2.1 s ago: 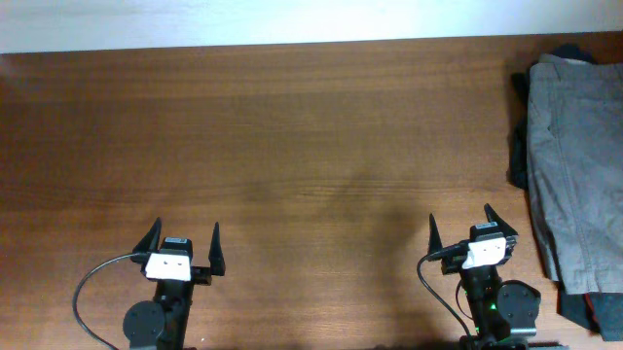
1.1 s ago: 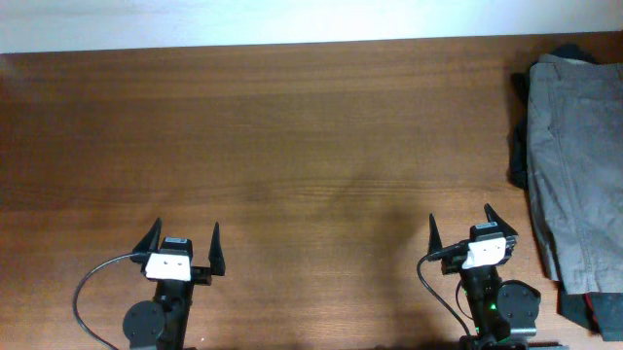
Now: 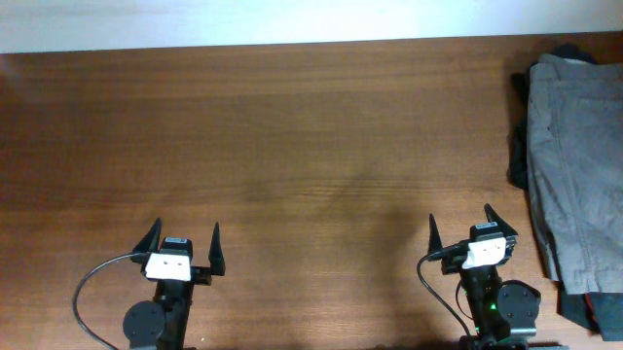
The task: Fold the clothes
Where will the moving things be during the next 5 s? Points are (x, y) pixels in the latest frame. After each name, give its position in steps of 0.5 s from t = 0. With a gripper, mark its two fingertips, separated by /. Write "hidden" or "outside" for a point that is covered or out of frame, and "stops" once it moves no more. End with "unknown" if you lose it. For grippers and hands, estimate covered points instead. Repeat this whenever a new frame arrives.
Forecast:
robot's right gripper: (432, 216)/(484, 206) (432, 216)/(484, 206) (432, 216)/(484, 206) (450, 201)/(512, 192) (479, 110)/(547, 102) (538, 63)/(595, 62) (515, 95)/(562, 94) (523, 85)/(567, 86) (525, 92)/(566, 96) (547, 99)/(559, 100) (538, 86)/(542, 87)

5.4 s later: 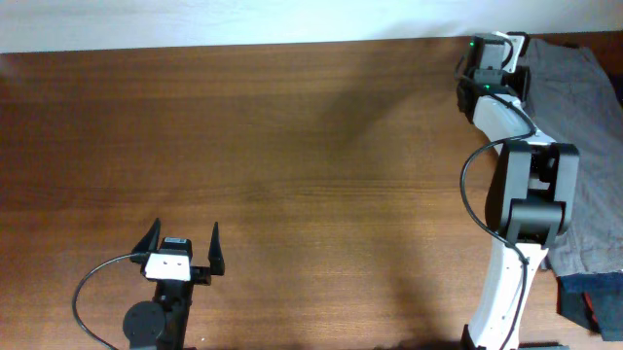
grey shorts: (570, 160) (530, 150) (443, 138) (346, 156) (318, 168) stops
robot's right gripper: (521, 76)/(525, 76) (438, 83)/(444, 83) (315, 124)/(320, 122) (244, 178)/(247, 177) (209, 192)/(226, 184) (326, 108)/(371, 104) (424, 133)/(462, 143) (406, 168)/(438, 181) (394, 163)/(420, 179) (402, 155)/(422, 169) (423, 128)/(448, 139)

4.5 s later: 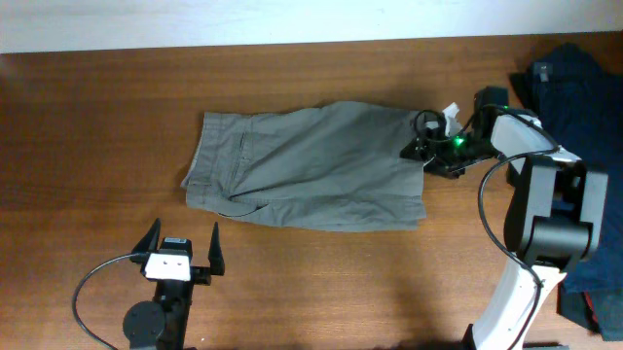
grey shorts: (317, 167) (317, 167) (317, 167) (317, 167) (317, 167) (317, 167) (317, 167) (322, 168) (327, 169) (333, 170) (268, 169)
robot's left gripper: (161, 220)/(215, 224) (161, 220)/(215, 224) (161, 220)/(214, 224) (145, 208)/(206, 212) (140, 147)/(200, 157) (168, 103)/(214, 111) (189, 134)/(227, 137) (194, 151)/(229, 149) (223, 166)/(243, 161) (233, 168)/(234, 168) (168, 180)/(169, 180)
robot's right gripper: (404, 154)/(423, 167) (424, 128)/(449, 138) (436, 108)/(468, 124) (449, 81)/(484, 98) (448, 85)/(483, 103) (448, 90)/(484, 107) stops

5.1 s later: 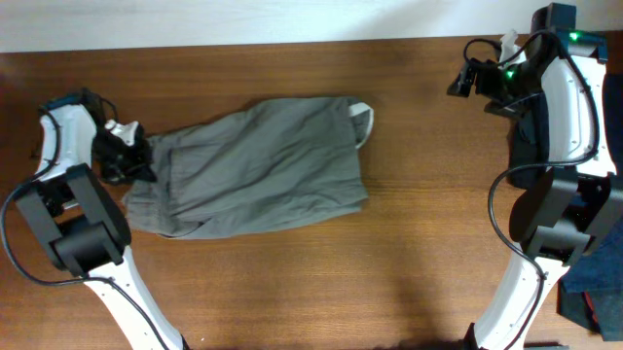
grey shorts: (255, 169) (251, 159) (262, 149) (294, 139) (307, 136) (252, 144) (240, 140) (246, 121) (253, 101) (258, 94) (264, 94)
robot's left gripper: (155, 180)/(156, 180) (147, 134)/(148, 134) (193, 107)/(195, 107) (240, 93)/(242, 92) (249, 95)/(250, 94) (154, 122)/(156, 122) (151, 120)/(153, 119) (194, 80)/(195, 79) (179, 74)/(180, 73) (234, 33)/(240, 28) (250, 54)/(272, 41)
robot's right gripper: (447, 91)/(483, 108) (433, 83)/(472, 95) (425, 90)/(465, 100) (421, 105)/(460, 117) (407, 124)/(443, 136) (386, 118)/(423, 127) (366, 116)/(403, 122) (353, 118)/(391, 123) (338, 121)/(376, 125) (324, 122)/(362, 125) (327, 122)/(365, 125)

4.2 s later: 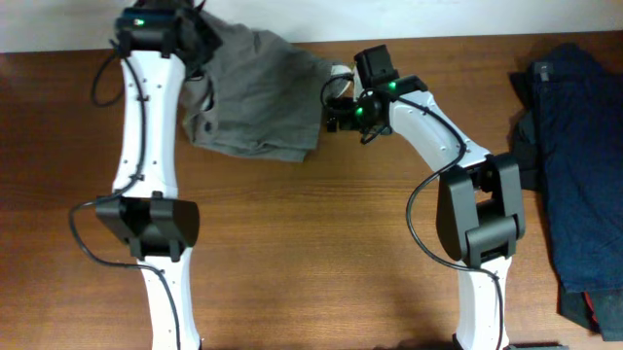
grey shorts: (255, 93) (261, 94) (266, 94) (271, 94) stops
robot's left gripper: (200, 53)/(201, 52) (248, 29)/(254, 24) (210, 61)/(237, 45) (124, 112)/(153, 88) (127, 118)/(157, 91) (131, 116)/(163, 90) (135, 118)/(167, 92) stops
robot's right gripper: (326, 122)/(365, 124) (324, 123)/(362, 126) (321, 109)/(357, 112) (278, 84)/(314, 83) (282, 62)/(316, 61) (278, 63)/(313, 61) (267, 91)/(300, 92) (266, 99)/(299, 101) (260, 110)/(287, 110) (278, 95)/(282, 95) (283, 97)/(283, 97)

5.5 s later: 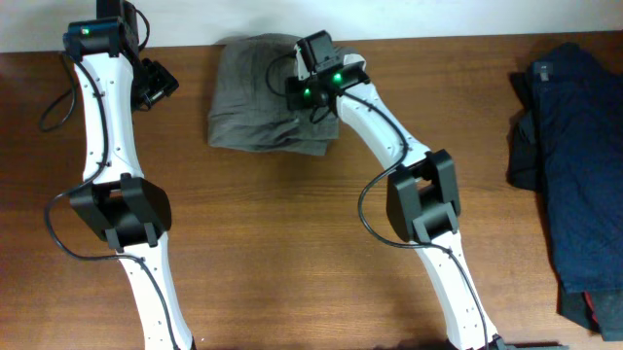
grey shorts: (278, 93) (295, 88) (313, 84) (321, 86) (322, 88) (322, 88) (318, 89) (287, 93) (216, 102) (139, 111) (103, 113)
robot's left gripper: (135, 120)/(168, 95) (135, 120)/(168, 95) (135, 119)/(167, 93) (134, 120)/(168, 93) (199, 76)/(226, 64) (313, 77)/(313, 77) (308, 94)/(309, 94) (271, 95)/(271, 95) (190, 111)/(190, 111) (116, 123)/(117, 122) (73, 119)/(93, 113)
robot's right gripper: (294, 93)/(294, 93) (314, 71)/(314, 71) (360, 57)/(360, 57) (351, 60)/(384, 57) (375, 49)/(401, 50) (436, 71)/(444, 74) (436, 77)/(444, 80) (436, 78)/(444, 81) (436, 78)/(444, 81) (436, 79)/(444, 82) (434, 84)/(442, 87)

